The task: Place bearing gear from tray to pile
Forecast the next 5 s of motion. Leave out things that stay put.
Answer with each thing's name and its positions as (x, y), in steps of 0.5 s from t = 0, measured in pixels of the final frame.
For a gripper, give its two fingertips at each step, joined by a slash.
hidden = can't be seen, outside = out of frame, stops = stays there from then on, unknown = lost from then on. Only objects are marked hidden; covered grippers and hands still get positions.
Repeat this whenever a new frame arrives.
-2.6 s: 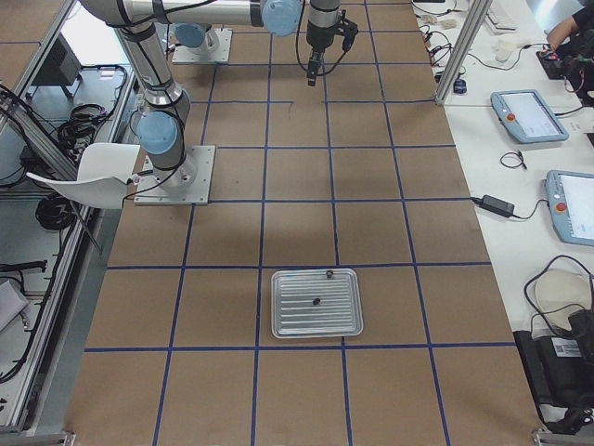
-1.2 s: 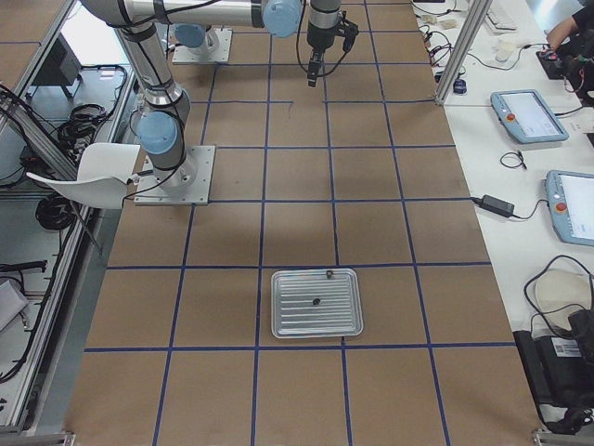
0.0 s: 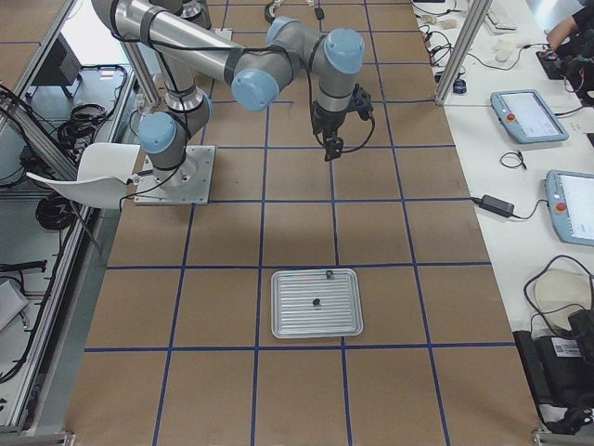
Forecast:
robot's right gripper: (316, 146)/(328, 172) (310, 213)/(332, 235) (310, 251)/(336, 265) (314, 268)/(341, 278) (313, 270)/(337, 279) (314, 271)/(334, 279) (316, 274)/(324, 277) (314, 268)/(322, 272) (335, 221)/(342, 226) (350, 143)/(354, 149) (331, 99)/(334, 104)

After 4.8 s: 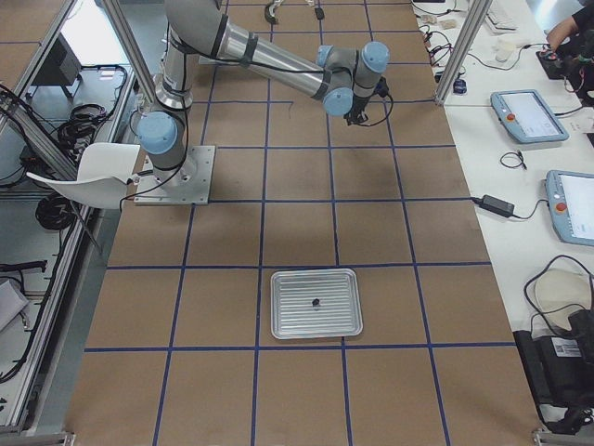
small dark bearing gear: hidden hidden hidden hidden (303, 73) (303, 73) (303, 73) (303, 73) (303, 73) (303, 73) (309, 54)
robot's left gripper: outside outside outside outside outside/(302, 6) (304, 23)/(306, 37) (304, 41)/(313, 54) (301, 56)/(310, 68) (299, 63)/(308, 75) (301, 67)/(307, 76) (308, 66)/(309, 68)
robot's right gripper: (342, 110)/(345, 116) (312, 92)/(315, 97) (302, 83)/(304, 89) (321, 80)/(323, 100) (347, 134)/(350, 158) (341, 205)/(344, 233) (336, 256)/(336, 285) (324, 281)/(324, 310) (320, 287)/(320, 314) (318, 296)/(318, 308) (315, 301)/(315, 306)

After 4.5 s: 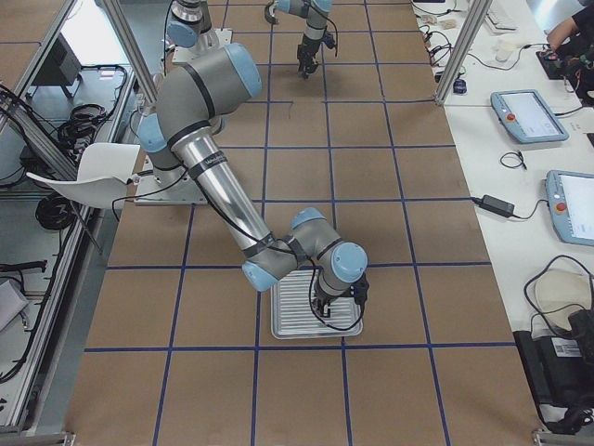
small dark bearing gear: (303, 73) (310, 52) (316, 33) hidden hidden hidden hidden hidden hidden hidden hidden
robot's left gripper: (301, 68)/(307, 75) (309, 64)/(310, 66) (316, 28)/(316, 29) (305, 9)/(305, 10) (303, 12)/(303, 14) (310, 3)/(309, 9) outside/(319, 9) (321, 18)/(323, 28) (319, 51)/(323, 63) (314, 75)/(317, 88) (311, 79)/(313, 92)
robot's right gripper: (317, 296)/(317, 308) (315, 300)/(315, 305) (341, 229)/(341, 233) (355, 136)/(354, 140) (327, 90)/(327, 93) (308, 87)/(308, 90) (309, 79)/(306, 91) (339, 92)/(334, 110) (344, 100)/(340, 120) (334, 89)/(330, 109) (327, 78)/(325, 96)

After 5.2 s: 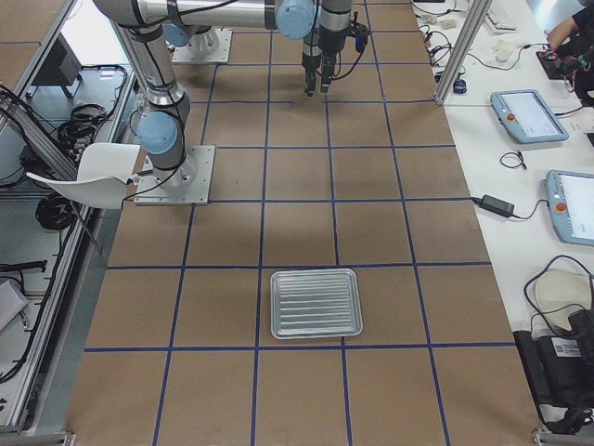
robot's left gripper: (309, 80)/(311, 93) (309, 82)/(310, 92) (310, 82)/(311, 86) (317, 53)/(318, 57) (314, 20)/(313, 24) (305, 12)/(304, 16) (303, 14)/(302, 17) (302, 16)/(301, 20) (307, 9)/(305, 16) outside/(317, 1) outside
robot's right gripper: (325, 74)/(324, 92) (323, 72)/(322, 89) (317, 66)/(316, 85) (309, 66)/(307, 86) stops

